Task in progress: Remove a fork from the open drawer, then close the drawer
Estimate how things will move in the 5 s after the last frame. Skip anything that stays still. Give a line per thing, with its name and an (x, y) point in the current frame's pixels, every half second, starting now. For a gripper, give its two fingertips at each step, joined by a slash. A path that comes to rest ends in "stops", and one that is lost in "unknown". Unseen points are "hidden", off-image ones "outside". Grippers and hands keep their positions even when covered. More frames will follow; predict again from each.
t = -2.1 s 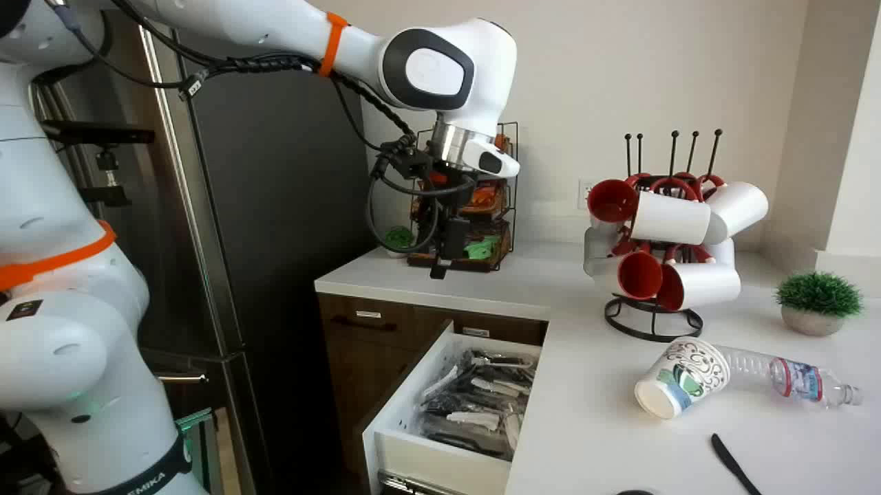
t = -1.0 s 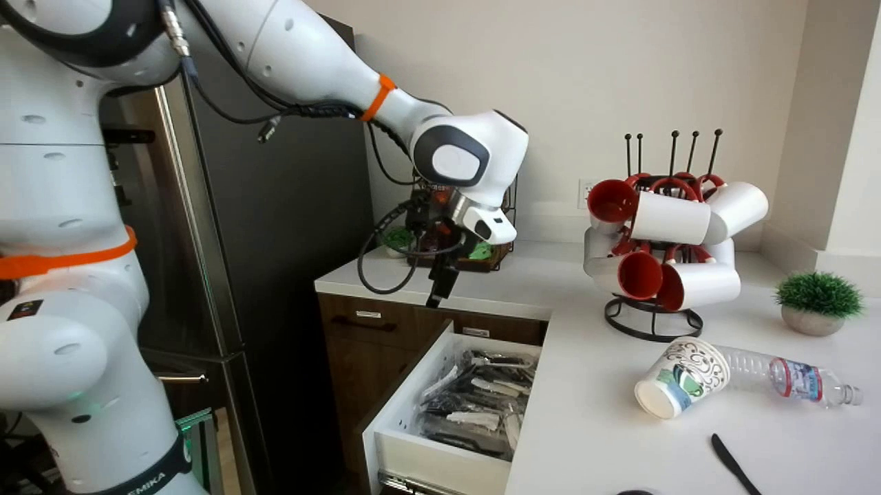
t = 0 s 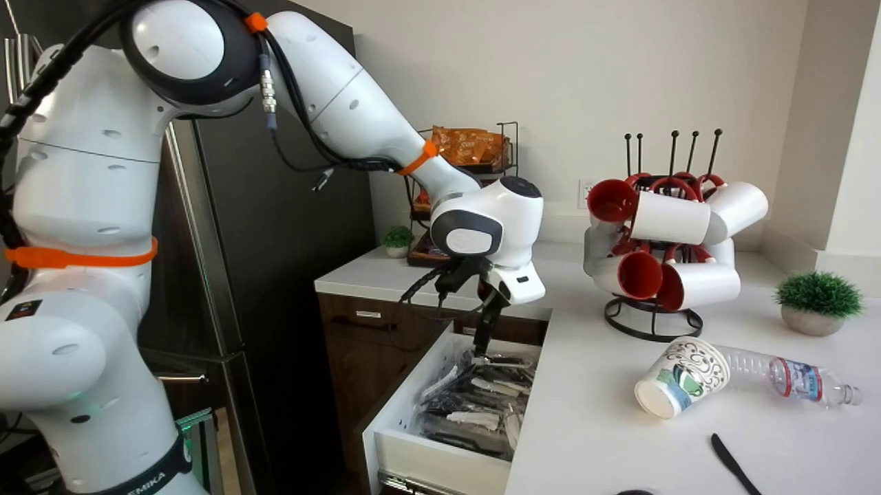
plastic-wrapped black fork: (504, 363) (504, 363) (504, 363) (504, 365) (509, 351) (513, 338) (529, 334) (560, 344) (591, 354) (607, 359) (607, 359)
gripper: (480, 351)/(491, 322) (483, 359)/(492, 329) (494, 365)/(500, 334) (498, 369)/(500, 351) (498, 368)/(499, 354) (502, 355)/(502, 354) (530, 306)/(530, 304) (580, 294)/(580, 292) (602, 341)/(609, 330) (521, 327)/(540, 298) (440, 324)/(460, 294)

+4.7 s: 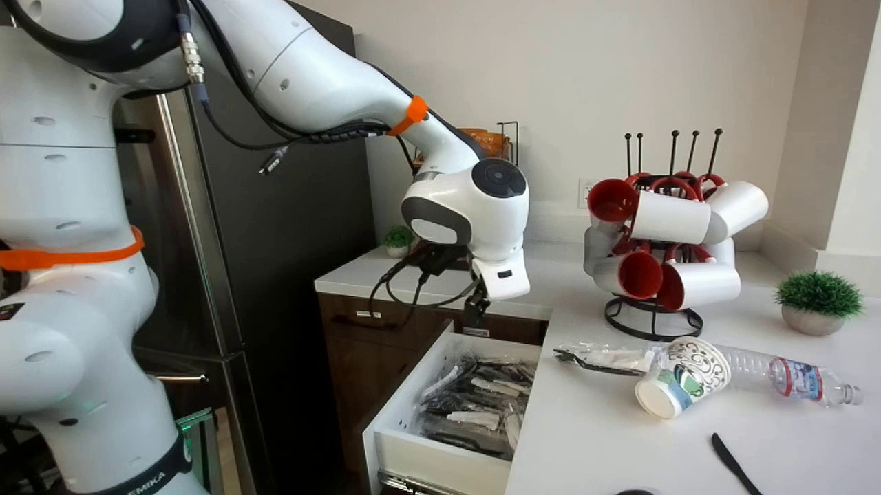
white drawer with brown front: (463, 411) (463, 411) (463, 411) (463, 411) (463, 411) (463, 411) (463, 411) (463, 411) (473, 414) (480, 416) (486, 417)
gripper: (477, 321)/(497, 288) (412, 329)/(432, 303) (353, 340)/(375, 325) (331, 354)/(346, 342) (338, 356)/(354, 342) (358, 373)/(377, 355) (363, 379)/(385, 361) (381, 388)/(391, 378) (400, 388)/(400, 388) (415, 391)/(415, 391) (415, 390)/(415, 390)

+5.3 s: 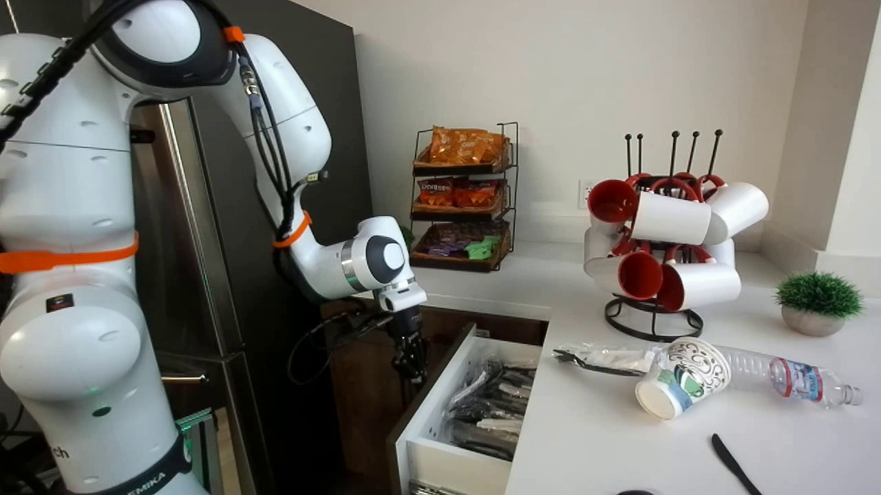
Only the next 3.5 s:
white drawer with brown front: (489, 418) (528, 427) hidden hidden hidden hidden hidden hidden
gripper: (423, 390)/(423, 390) (461, 397)/(462, 397) (519, 406)/(519, 406) (534, 405)/(534, 405) (535, 397)/(535, 397) (510, 387)/(510, 387) (461, 378)/(468, 367) (423, 361)/(438, 336)

